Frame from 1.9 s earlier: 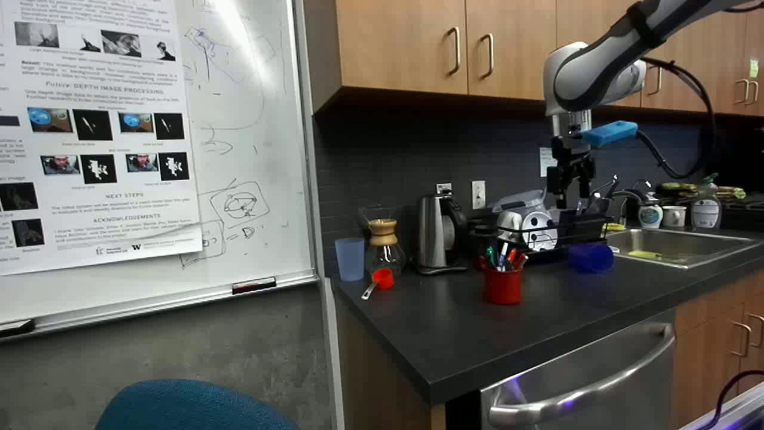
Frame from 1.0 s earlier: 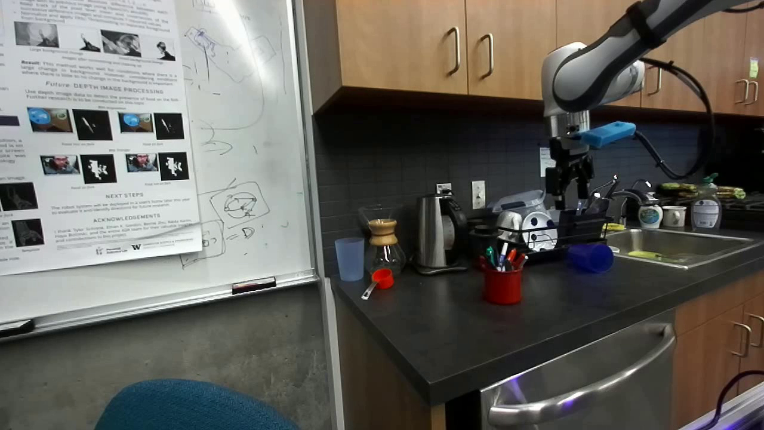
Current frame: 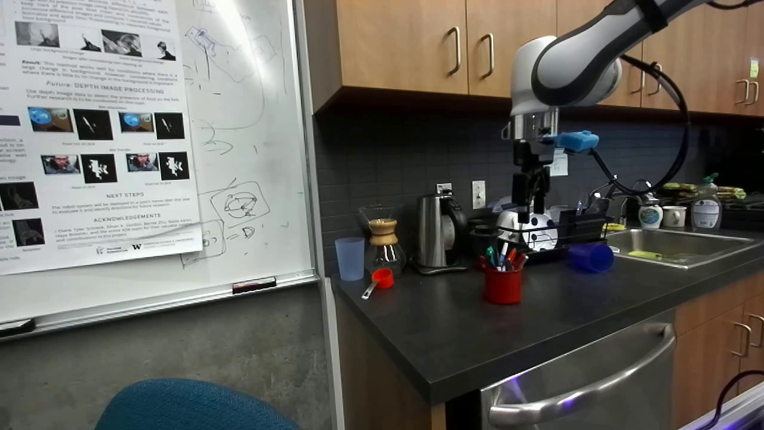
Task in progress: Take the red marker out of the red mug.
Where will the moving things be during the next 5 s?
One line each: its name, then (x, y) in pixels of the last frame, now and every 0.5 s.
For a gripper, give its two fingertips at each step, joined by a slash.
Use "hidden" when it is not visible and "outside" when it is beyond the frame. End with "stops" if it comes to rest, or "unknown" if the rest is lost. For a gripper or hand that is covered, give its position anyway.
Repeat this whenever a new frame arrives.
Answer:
gripper: (538, 214)/(524, 223) (526, 220)/(513, 230) (522, 225)/(509, 235) (506, 234)/(492, 244) (494, 245)/(480, 255) (488, 251)/(477, 259) (483, 254)/(480, 256) (483, 254)/(482, 254) (491, 251)/(482, 256) (500, 252)/(485, 260) (496, 259)/(491, 262)

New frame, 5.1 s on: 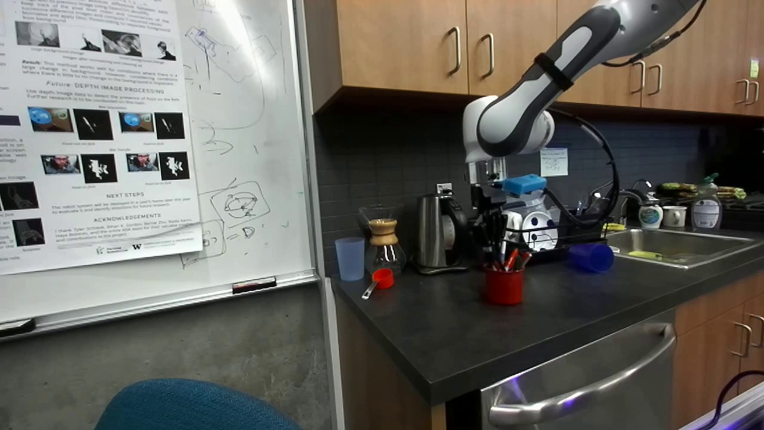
red-capped marker: (495, 276) (499, 271) (498, 256) (496, 240) (504, 235) (511, 238) (512, 256) (506, 274) (494, 293) (482, 312) (468, 322)
gripper: (495, 259)/(491, 261) (493, 252)/(490, 253) (490, 234)/(488, 235) (485, 218)/(483, 219) (491, 212)/(490, 213) (494, 215)/(493, 217) (491, 234)/(493, 236) (489, 259)/(492, 261) (478, 277)/(480, 280) (459, 299)/(461, 302) (440, 311)/(441, 314)

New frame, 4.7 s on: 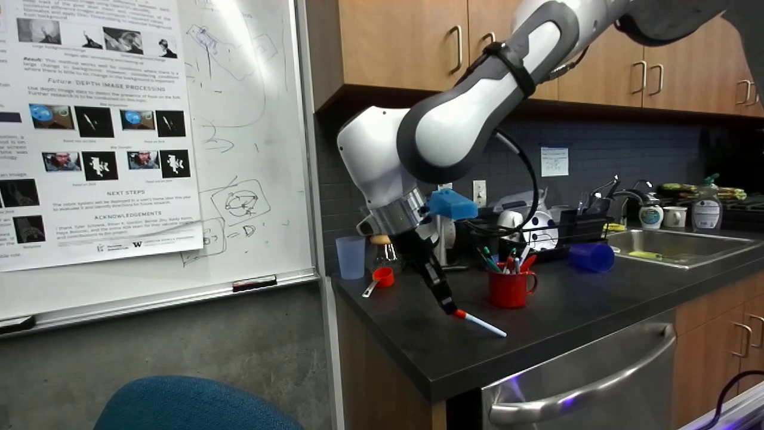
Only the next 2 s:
red-capped marker: (476, 321) (460, 322) (452, 323) (448, 324) (444, 325)
gripper: (450, 307)/(452, 311) (432, 312)/(433, 316) (424, 313)/(424, 318) (426, 292)/(424, 307) (464, 241)/(450, 255)

